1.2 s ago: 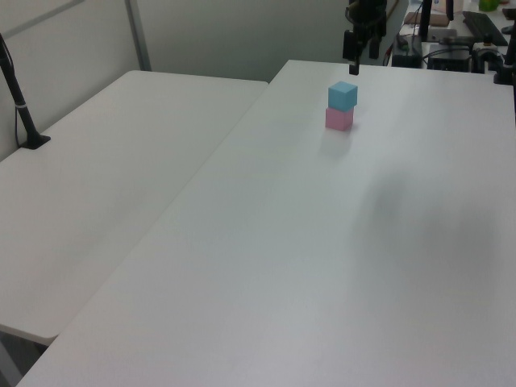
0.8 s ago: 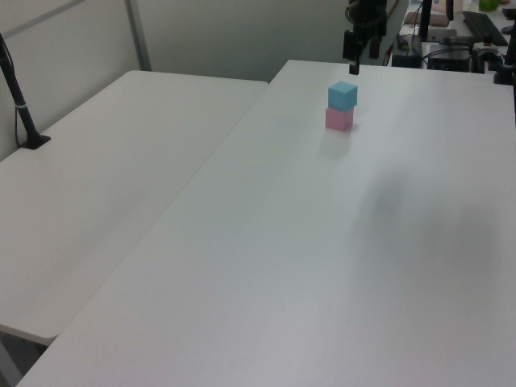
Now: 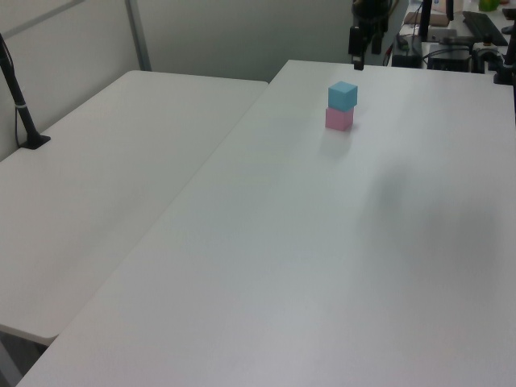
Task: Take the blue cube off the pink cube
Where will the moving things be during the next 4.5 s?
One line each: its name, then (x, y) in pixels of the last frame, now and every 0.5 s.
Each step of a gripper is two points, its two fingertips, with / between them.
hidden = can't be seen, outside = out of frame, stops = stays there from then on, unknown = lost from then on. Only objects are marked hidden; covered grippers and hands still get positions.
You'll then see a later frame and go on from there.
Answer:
blue cube: (343, 96) (343, 96) (343, 96) (343, 96) (343, 96) (341, 95) (329, 114) (314, 138) stops
gripper: (375, 55)/(359, 70) (370, 51)/(353, 65) (362, 68)/(344, 82) (357, 77)/(340, 90) (354, 82)/(337, 94) (348, 87)/(337, 95) (330, 98)/(321, 105) (318, 129)/(307, 138) (326, 108)/(309, 123) (363, 77)/(347, 93)

